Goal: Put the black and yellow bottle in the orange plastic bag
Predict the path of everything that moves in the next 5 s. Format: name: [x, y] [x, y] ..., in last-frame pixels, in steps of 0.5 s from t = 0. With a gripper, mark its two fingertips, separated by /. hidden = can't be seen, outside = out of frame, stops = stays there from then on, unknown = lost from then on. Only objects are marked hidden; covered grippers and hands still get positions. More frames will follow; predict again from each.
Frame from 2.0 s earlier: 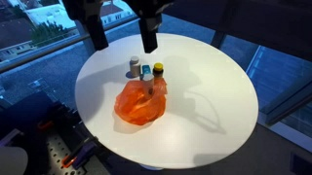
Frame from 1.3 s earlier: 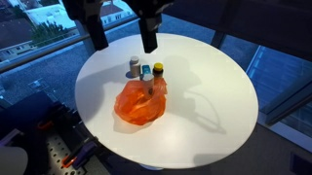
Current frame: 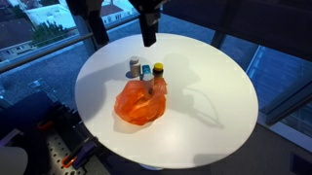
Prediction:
black and yellow bottle: [158, 73] [158, 73] [158, 73] [158, 73] [158, 73] [158, 73] [158, 73] [158, 73] [158, 74] [159, 73] [161, 66]
gripper: [149, 48]/[106, 46] [153, 32]/[117, 30] [160, 31]/[131, 26] [162, 33]/[137, 27] [162, 34]/[137, 28] [164, 40]/[142, 34] [165, 50]/[146, 44] [168, 60]/[150, 54] [169, 66]/[152, 61] [164, 69]/[156, 66] [167, 59]/[159, 56]

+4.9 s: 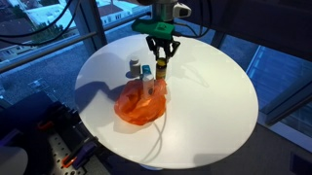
black and yellow bottle: [161, 70] [161, 55] [153, 63] [144, 72] [134, 90] [138, 95] [145, 97] [146, 102] stops
gripper: [166, 63]/[158, 60] [167, 46]/[157, 44] [160, 40]/[149, 38] [151, 59]/[139, 56] [139, 82]/[128, 78] [143, 90]/[132, 85] [150, 94]/[140, 89] [152, 101]/[142, 97] [156, 102]/[138, 94] [156, 89]/[135, 80] [142, 61]/[121, 53]

